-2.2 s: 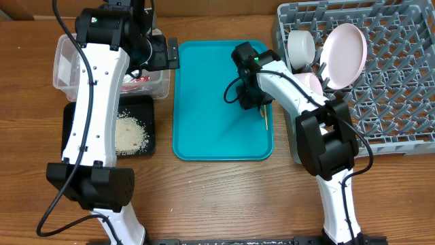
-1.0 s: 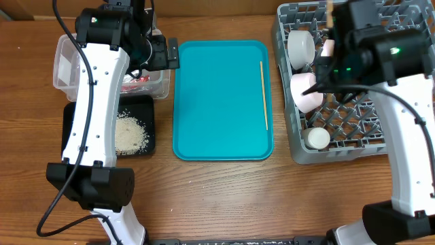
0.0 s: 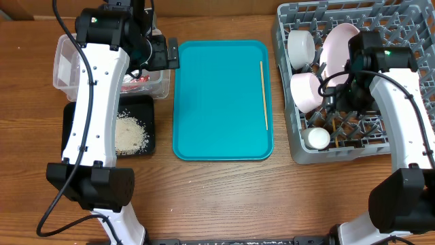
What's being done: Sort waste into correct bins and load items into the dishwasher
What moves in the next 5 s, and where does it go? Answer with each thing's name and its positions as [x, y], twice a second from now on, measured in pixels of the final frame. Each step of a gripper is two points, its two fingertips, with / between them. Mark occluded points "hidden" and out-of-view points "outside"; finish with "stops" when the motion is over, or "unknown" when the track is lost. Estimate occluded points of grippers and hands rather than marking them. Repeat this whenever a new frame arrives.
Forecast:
wooden chopstick: [264, 95] [264, 95] [264, 95] [264, 95] [259, 96] [266, 85] [292, 57] [338, 91] [346, 112] [344, 121] [344, 121]
robot's right gripper: [331, 110]/[370, 111] [274, 64]/[301, 65] [248, 94]/[268, 90] [247, 95]/[265, 91] [251, 96]/[267, 93] [251, 104]/[253, 103] [270, 74]/[270, 74] [348, 95]/[348, 95] [344, 105]/[366, 107] [306, 71]/[352, 68] [304, 31]/[351, 30]

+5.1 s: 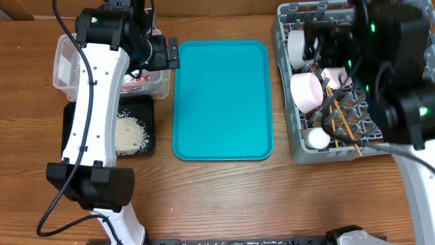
robot's left gripper: [141, 67]/[177, 62] [141, 67]/[177, 62] [141, 68]/[177, 62] [141, 68]/[177, 62] [141, 67]/[177, 62] [139, 66]/[175, 60] [146, 25]/[187, 31] [117, 109]/[156, 110] [122, 140]/[158, 141] [122, 144]/[158, 144] [122, 144]/[158, 144]
robot's right gripper: [307, 30]/[354, 30] [333, 111]/[373, 115] [308, 137]/[342, 135] [305, 141]/[339, 136] stops

